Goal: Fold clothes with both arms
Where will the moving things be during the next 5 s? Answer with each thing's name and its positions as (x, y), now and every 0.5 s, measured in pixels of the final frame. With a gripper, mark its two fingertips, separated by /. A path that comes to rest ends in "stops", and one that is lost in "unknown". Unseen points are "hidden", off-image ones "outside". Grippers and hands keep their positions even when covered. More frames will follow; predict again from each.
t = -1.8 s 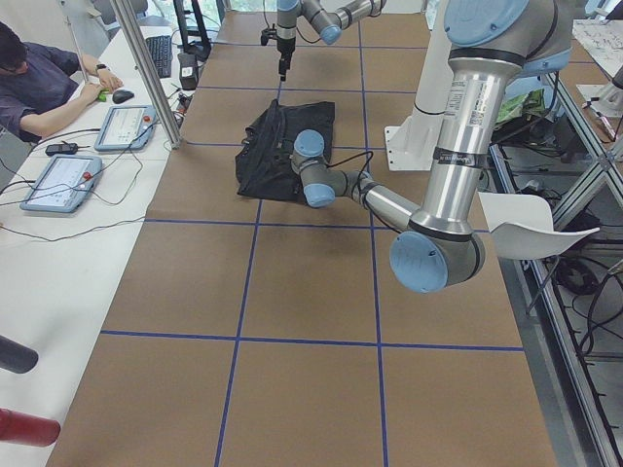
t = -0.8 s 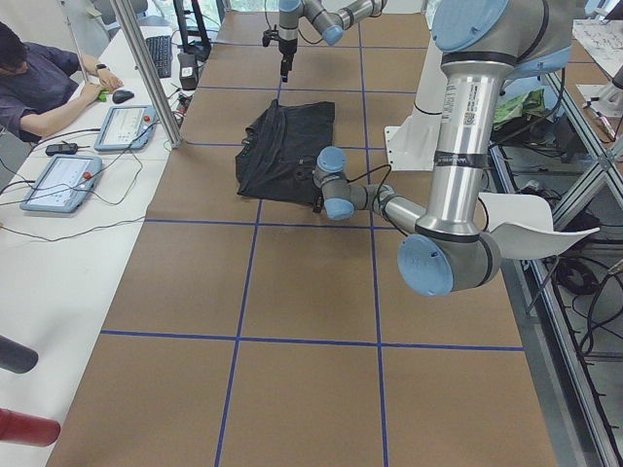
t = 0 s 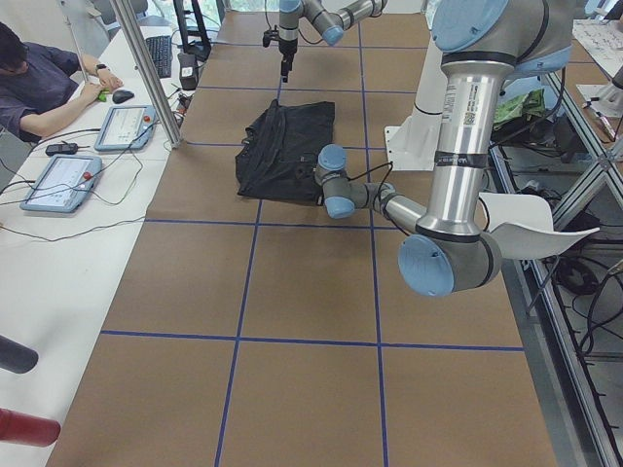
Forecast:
black garment: (286, 153) (286, 156) (275, 166) (262, 177) (258, 180) stops
robot's left gripper: (318, 197)/(318, 197) (309, 204)/(310, 203) (259, 229)/(260, 228) (204, 229)/(204, 229) (186, 218)/(193, 212) (189, 223)/(207, 205) (197, 228)/(215, 209) (200, 230)/(217, 211) stops
robot's right gripper: (285, 82)/(289, 71) (289, 84)/(292, 73) (292, 86)/(295, 75) (293, 87)/(296, 76) (294, 89)/(297, 78) (297, 101)/(301, 89) (290, 128)/(298, 117) (297, 140)/(305, 131) (302, 144)/(308, 136) stops

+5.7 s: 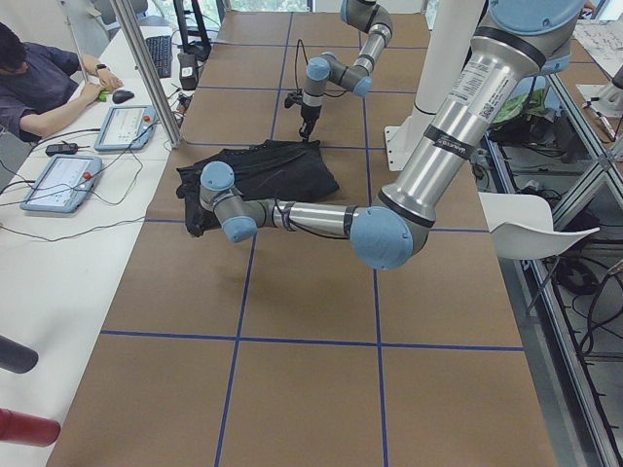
black garment: (258, 180) (258, 180) (258, 180) (258, 180) (258, 180) (258, 180) (259, 180) (267, 177) (274, 175) stops
robot's right gripper: (305, 143)/(305, 143) (303, 142)/(303, 142) (300, 146)/(305, 138) (300, 147)/(307, 137) (301, 147)/(306, 139) (301, 147)/(305, 141) (303, 145)/(303, 145) (310, 143)/(310, 143) (330, 140)/(330, 140) (325, 141)/(327, 135) (324, 146)/(323, 132)

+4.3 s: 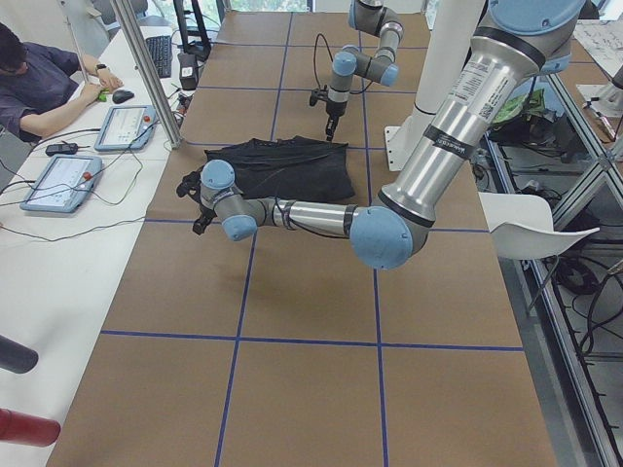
robot's right gripper: (329, 140)/(330, 139) (323, 143)/(325, 132) (330, 152)/(325, 136) (330, 161)/(324, 146) (323, 156)/(320, 150) (322, 155)/(321, 152) (323, 154)/(322, 153) (319, 152)/(319, 151) (316, 139)/(316, 139) (332, 132)/(332, 132) (332, 135)/(329, 124)

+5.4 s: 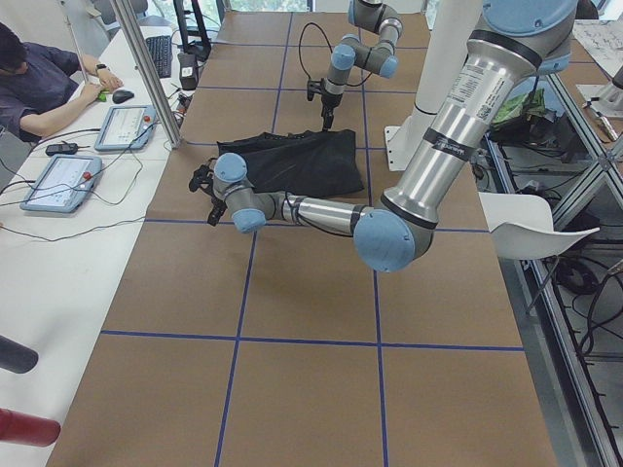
robot's left gripper: (215, 221)/(228, 200) (267, 204)/(274, 181) (315, 192)/(316, 169) (347, 193)/(341, 171) (358, 192)/(350, 172) (356, 190)/(351, 178) (358, 188)/(354, 180) (357, 183)/(356, 182) stops
robot's right gripper: (324, 132)/(323, 117) (325, 124)/(328, 112) (325, 120)/(330, 110) (325, 120)/(331, 110) (325, 120)/(331, 110) (325, 120)/(331, 110) (325, 120)/(331, 111) (322, 126)/(328, 117) (316, 138)/(322, 129) (319, 141)/(325, 133) (322, 141)/(325, 135)

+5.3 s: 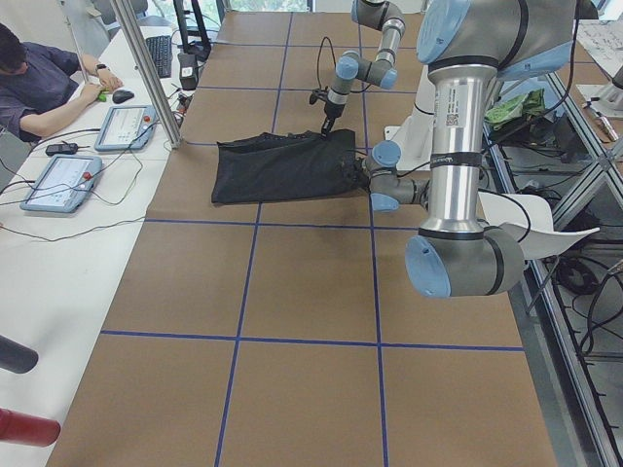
black garment: (287, 167) (298, 160) (308, 153) (319, 145) (316, 142) (309, 143) (302, 145) (295, 146) (291, 148) (287, 150) (286, 150)
robot's left gripper: (357, 181)/(357, 181) (357, 179)/(357, 179) (367, 164)/(367, 163) (380, 142)/(380, 142) (372, 133)/(371, 132) (354, 128)/(354, 128) (331, 126)/(331, 125) (305, 138)/(305, 137) (282, 145)/(282, 145) (266, 156)/(266, 156) (261, 163)/(261, 156)
robot's right gripper: (323, 140)/(325, 137) (324, 135)/(324, 135) (341, 123)/(341, 123) (358, 110)/(358, 110) (349, 100)/(349, 100) (337, 96)/(338, 96) (320, 101)/(320, 101) (302, 104)/(302, 104) (287, 111)/(287, 111) (279, 114)/(279, 114) (272, 118)/(273, 117)

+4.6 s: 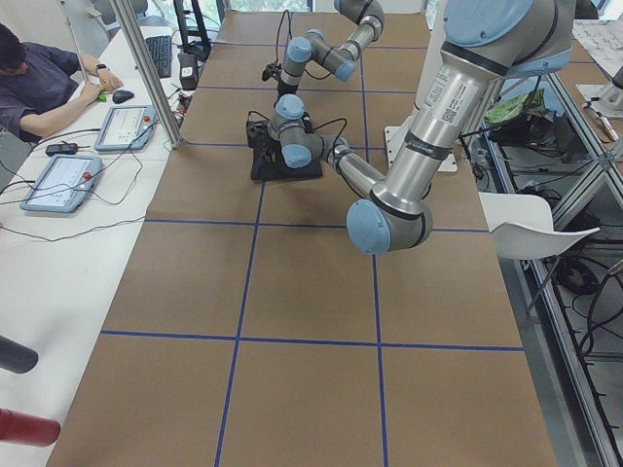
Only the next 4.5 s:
black garment: (286, 150) (286, 150) (286, 150) (286, 150) (286, 150) (286, 150) (282, 149) (272, 146) (262, 144) (256, 142)
robot's left gripper: (265, 157)/(265, 157) (261, 164)/(260, 154) (258, 162)/(259, 141) (261, 165)/(263, 142) (261, 164)/(263, 142) (262, 163)/(264, 140) (263, 160)/(265, 138) stops
robot's right gripper: (278, 115)/(278, 115) (271, 118)/(272, 117) (263, 111)/(270, 102) (282, 115)/(290, 105) (295, 132)/(298, 126) (286, 138)/(286, 138) (267, 135)/(267, 135) (245, 124)/(245, 124) (238, 119)/(238, 119) (236, 114)/(236, 114)

